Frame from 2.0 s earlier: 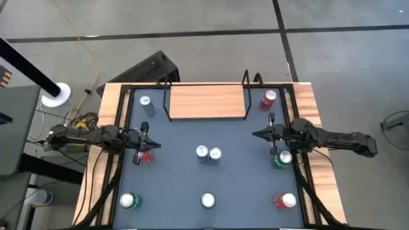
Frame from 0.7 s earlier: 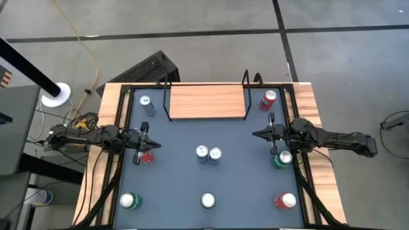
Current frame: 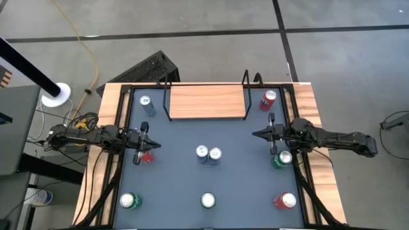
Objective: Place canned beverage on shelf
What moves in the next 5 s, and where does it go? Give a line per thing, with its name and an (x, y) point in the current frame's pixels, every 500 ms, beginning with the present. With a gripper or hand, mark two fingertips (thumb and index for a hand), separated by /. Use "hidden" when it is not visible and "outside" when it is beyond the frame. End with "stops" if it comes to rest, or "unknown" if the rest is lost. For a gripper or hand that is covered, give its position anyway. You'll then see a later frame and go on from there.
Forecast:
robot's left gripper: (161, 146)/(161, 146) (161, 146)/(161, 146) (161, 146)/(161, 146) (161, 146)/(161, 146) (161, 146)/(161, 146) (161, 146)/(161, 146) (161, 146)/(161, 146) (161, 142)/(161, 142) (158, 138)/(158, 138) (164, 140)/(164, 140) (158, 116)/(159, 119)
robot's right gripper: (253, 134)/(253, 134) (253, 133)/(253, 133) (253, 133)/(253, 133) (253, 133)/(253, 133) (253, 133)/(253, 133) (253, 133)/(253, 133) (253, 132)/(253, 132) (253, 131)/(253, 131) (256, 126)/(256, 126) (238, 142)/(237, 139) (226, 161)/(223, 153)

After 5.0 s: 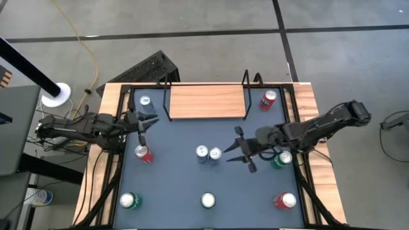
robot's left gripper: (158, 116)/(159, 119) (152, 114)/(154, 121) (148, 115)/(150, 123) stops
robot's right gripper: (226, 160)/(224, 152) (218, 165)/(215, 152) (213, 158)/(212, 146) (209, 157)/(207, 145) (206, 155)/(206, 142) (217, 151)/(218, 139) (214, 154)/(213, 142) (210, 153)/(211, 140) (212, 151)/(214, 135) (223, 167)/(221, 148) (237, 165)/(233, 148)

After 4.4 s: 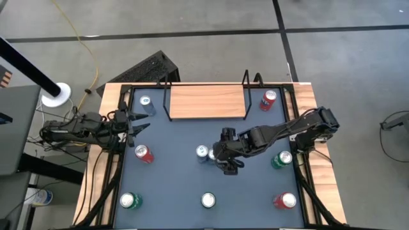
slim silver-blue can: (214, 157) (214, 157) (214, 157) (214, 157) (214, 157) (214, 157) (214, 157) (214, 157) (220, 148) (227, 109) (233, 88)
robot's right gripper: (219, 164)/(219, 145) (234, 165)/(232, 147) (233, 163)/(228, 146) (222, 161)/(219, 143) (220, 159)/(217, 142) (214, 163)/(211, 146) (215, 160)/(212, 145) (214, 158)/(212, 148) (221, 150)/(220, 141) (230, 110)/(229, 102) (234, 85)/(234, 78)

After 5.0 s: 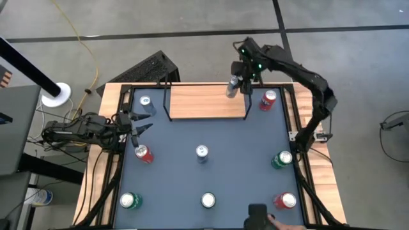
human hand: (265, 228)/(268, 215) (265, 220)/(268, 207) (265, 211)/(268, 198) (264, 209)/(268, 195) (263, 209)/(267, 194) (262, 208)/(266, 193) (262, 208)/(265, 191) (261, 208)/(265, 188) (261, 208)/(267, 188) stops

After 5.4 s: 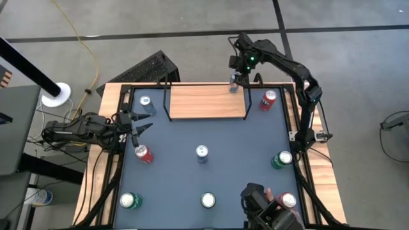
human hand: (261, 209)/(268, 188) (259, 210)/(265, 190) (257, 220)/(264, 200) (259, 222)/(268, 205) (264, 215)/(276, 201) (262, 214)/(273, 200) (261, 215)/(272, 201) (260, 215)/(270, 201) (259, 215)/(269, 200) (259, 216)/(268, 200) (259, 219)/(265, 203)

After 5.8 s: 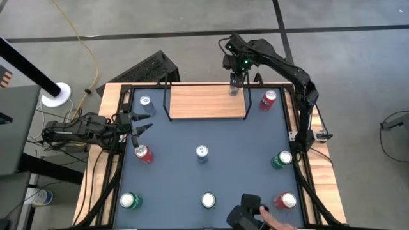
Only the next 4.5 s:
human hand: (259, 224)/(261, 207) outside outside outside (263, 229)/(267, 220) (263, 229)/(267, 220) outside outside outside outside
robot's left gripper: (151, 116)/(153, 123) (151, 116)/(153, 123) (151, 116)/(153, 123) (151, 116)/(153, 123) (151, 116)/(153, 123) (151, 116)/(153, 123) (151, 117)/(153, 124) (154, 123)/(155, 131) (155, 124)/(155, 132) (171, 134)/(170, 142)
robot's right gripper: (231, 78)/(233, 69) (230, 100)/(230, 98) (232, 97)/(232, 97) (235, 94)/(235, 94) (239, 89)/(239, 89) (242, 94)/(242, 94) (228, 109)/(228, 109) (241, 151)/(241, 151) (236, 170)/(236, 170) (235, 171)/(235, 171)

